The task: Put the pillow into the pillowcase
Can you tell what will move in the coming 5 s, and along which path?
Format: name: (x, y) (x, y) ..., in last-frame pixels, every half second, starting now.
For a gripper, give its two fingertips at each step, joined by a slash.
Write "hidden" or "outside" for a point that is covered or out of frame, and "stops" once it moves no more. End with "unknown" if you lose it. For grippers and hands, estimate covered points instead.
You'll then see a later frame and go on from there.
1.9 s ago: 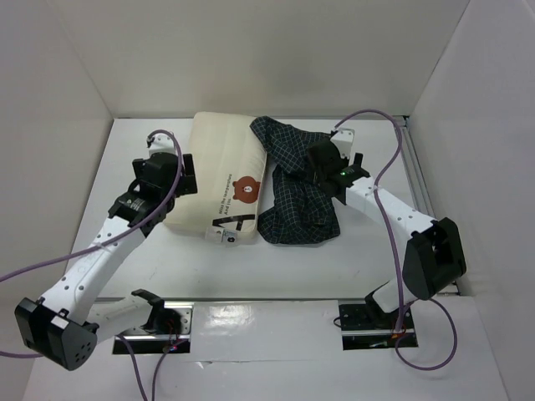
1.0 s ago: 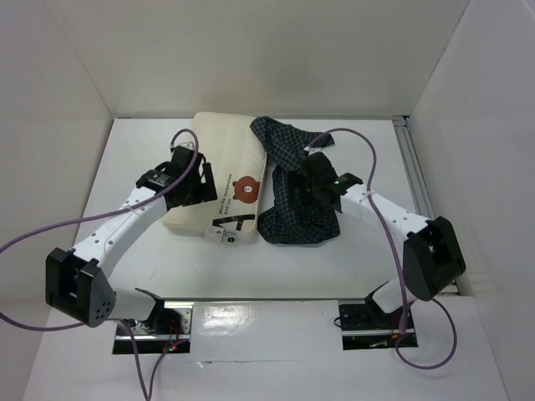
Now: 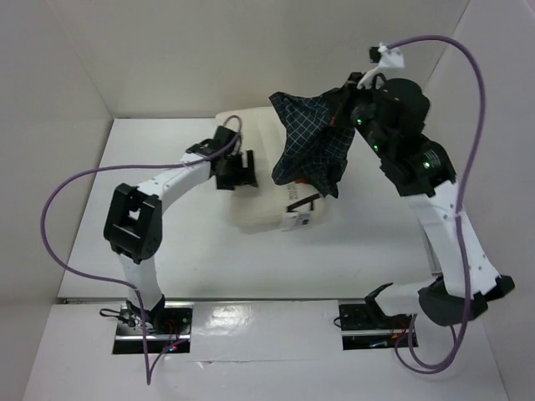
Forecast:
cream pillow with bear print: (272, 169) (282, 168) (287, 168) stops
dark plaid pillowcase: (313, 140) (286, 173) (262, 189) (269, 189) (275, 191) (278, 193) (278, 192) (278, 192) (279, 193) (272, 188) (256, 175)
robot's left gripper: (235, 188)/(257, 185) (162, 173)/(180, 159) (182, 185)/(200, 174) (189, 198)/(209, 189) (197, 193)/(214, 189) (198, 183)/(212, 173) (227, 182)/(228, 181) (187, 132)/(194, 128) (183, 181)/(207, 186) (202, 177)/(224, 190) (202, 136)/(202, 136)
robot's right gripper: (325, 95)/(325, 95) (264, 116)/(264, 116) (202, 144)/(202, 144) (212, 145)/(212, 145) (237, 142)/(237, 142) (247, 153)/(247, 153) (249, 155)/(249, 155) (244, 148)/(244, 148) (246, 154)/(246, 154) stops

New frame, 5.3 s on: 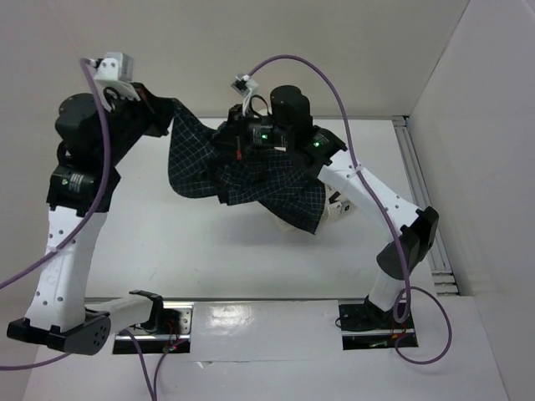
cream pillow with bear print: (287, 168) (287, 168) (287, 168) (308, 174) (322, 183) stops
dark plaid pillowcase: (247, 168) (205, 164) (176, 165) (214, 183) (234, 191) (233, 191) (232, 155) (233, 152) (229, 191) (221, 190) (217, 189)
robot's left gripper: (176, 99)/(176, 99) (128, 50)/(128, 50) (215, 93)/(215, 93) (258, 118)/(258, 118) (216, 162)/(243, 163) (188, 211)/(209, 204) (165, 127)/(165, 127) (166, 191)/(187, 178) (207, 199)/(225, 195) (223, 212)/(245, 209) (229, 204)/(229, 204)
robot's right gripper: (207, 148)/(207, 148) (185, 161)/(198, 151) (278, 198)/(304, 194) (334, 209)/(334, 209) (302, 179)/(326, 183) (290, 184)/(299, 184) (287, 130)/(287, 130) (307, 190)/(326, 192) (293, 191)/(318, 191) (279, 218)/(303, 219) (281, 220)/(281, 220)

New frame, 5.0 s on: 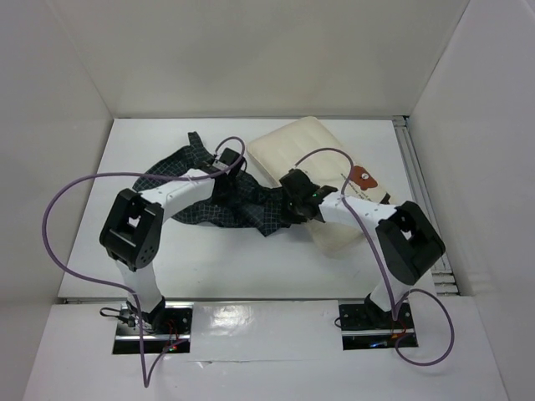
dark plaid pillowcase: (217, 189) (220, 191) (222, 196) (218, 199) (218, 199) (218, 201) (219, 204) (219, 207) stops
robot's left gripper: (229, 205)/(229, 205) (197, 154)/(197, 154) (204, 203)/(204, 203) (209, 191)/(209, 191) (214, 185)/(214, 185) (215, 184)/(215, 184) (208, 189)/(208, 189) (200, 203)/(200, 203) (196, 198)/(196, 198) (193, 202)/(193, 202) (193, 205)/(193, 205)
robot's right gripper: (281, 220)/(281, 220) (265, 204)/(265, 204) (281, 253)/(292, 252) (238, 256)/(252, 251) (212, 237)/(223, 234) (219, 231)/(219, 231) (224, 261)/(224, 261) (242, 305)/(255, 293) (274, 207)/(302, 205) (240, 223)/(262, 214) (254, 191)/(254, 191)

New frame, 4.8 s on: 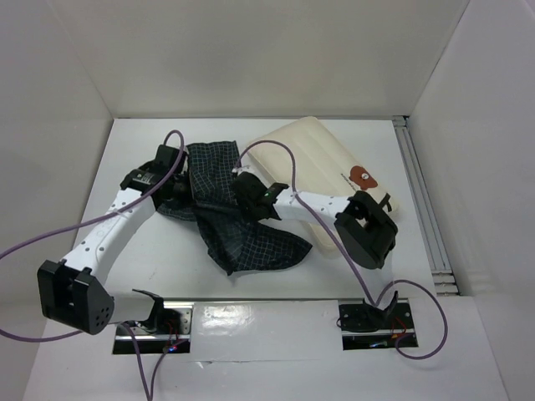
cream pillow with bear print: (322, 183) (322, 183) (322, 183) (322, 183) (322, 183) (322, 183) (322, 183) (321, 183) (321, 182) (338, 180) (307, 213)
dark plaid pillowcase: (223, 208) (223, 201) (219, 199) (218, 199) (227, 195) (225, 192) (229, 188) (225, 190) (218, 190) stops
robot's left gripper: (191, 204)/(191, 204) (187, 213)/(206, 211) (208, 203)/(234, 210) (219, 201)/(231, 205) (219, 168)/(219, 168) (219, 175)/(219, 175) (206, 160)/(206, 160) (200, 154)/(200, 154) (198, 154)/(198, 154) (196, 152)/(196, 152) (200, 159)/(200, 159)
robot's right gripper: (250, 216)/(250, 216) (253, 183)/(253, 183) (255, 189)/(255, 189) (264, 195)/(264, 195) (271, 181)/(297, 176) (276, 174)/(301, 171) (297, 174)/(325, 172) (311, 185)/(339, 186) (295, 180)/(306, 179) (326, 167)/(326, 167) (311, 216)/(311, 216)

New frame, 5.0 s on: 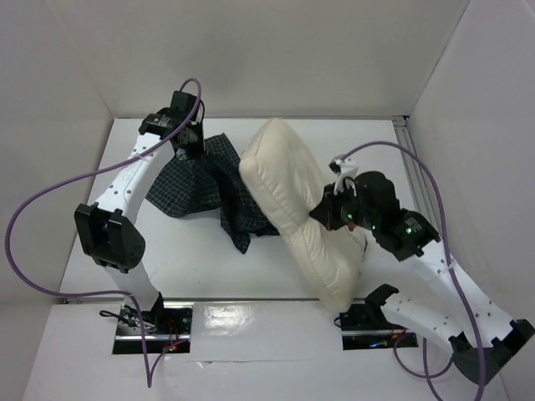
cream pillow with bear print: (307, 213) (301, 228) (296, 243) (292, 253) (293, 250) (294, 246) (300, 239) (284, 221) (279, 223) (276, 225) (280, 226)
dark plaid pillowcase: (215, 189) (215, 189) (215, 189) (215, 190) (214, 189) (213, 188) (212, 188) (212, 188) (209, 187) (208, 186) (204, 188)
robot's left gripper: (200, 158)/(200, 158) (203, 158)/(203, 158) (204, 160)/(204, 160) (205, 163)/(205, 163) (196, 172)/(196, 172) (197, 176)/(197, 176) (200, 167)/(200, 167) (201, 167)/(201, 167) (195, 174)/(195, 174) (193, 174)/(193, 174) (186, 172)/(186, 172)
robot's right gripper: (311, 211)/(311, 211) (300, 238)/(300, 238) (296, 241)/(296, 241) (289, 247)/(289, 247) (295, 232)/(295, 232) (296, 229)/(296, 229) (295, 233)/(295, 233) (279, 212)/(289, 203) (267, 164)/(293, 153) (259, 181)/(268, 178) (269, 180)/(269, 180)

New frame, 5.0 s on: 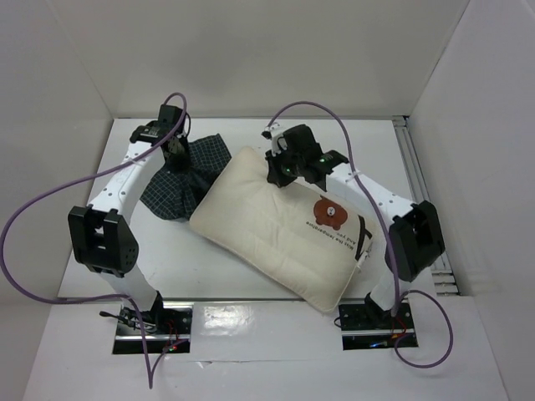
cream pillow with bear print: (280, 226) (278, 234) (270, 250) (271, 245) (275, 237) (277, 225) (273, 217) (274, 218) (282, 220) (292, 222) (284, 231)
dark plaid pillowcase: (204, 188) (203, 188) (204, 187) (206, 182) (199, 179) (196, 175) (196, 169) (196, 169) (199, 176) (203, 188) (205, 185)
robot's left gripper: (186, 171)/(186, 171) (189, 167)/(189, 167) (192, 164)/(192, 164) (190, 180)/(190, 180) (187, 192)/(187, 192) (198, 197)/(198, 197) (210, 186)/(210, 186) (209, 185)/(209, 185) (200, 185)/(200, 185) (200, 180)/(200, 180) (200, 188)/(200, 188)
robot's right gripper: (268, 180)/(268, 180) (263, 188)/(263, 188) (241, 214)/(241, 214) (249, 200)/(249, 200) (256, 190)/(256, 190) (268, 172)/(268, 172) (256, 162)/(277, 162) (234, 235)/(253, 216) (267, 206)/(267, 206) (274, 212)/(274, 212) (258, 235)/(279, 215)

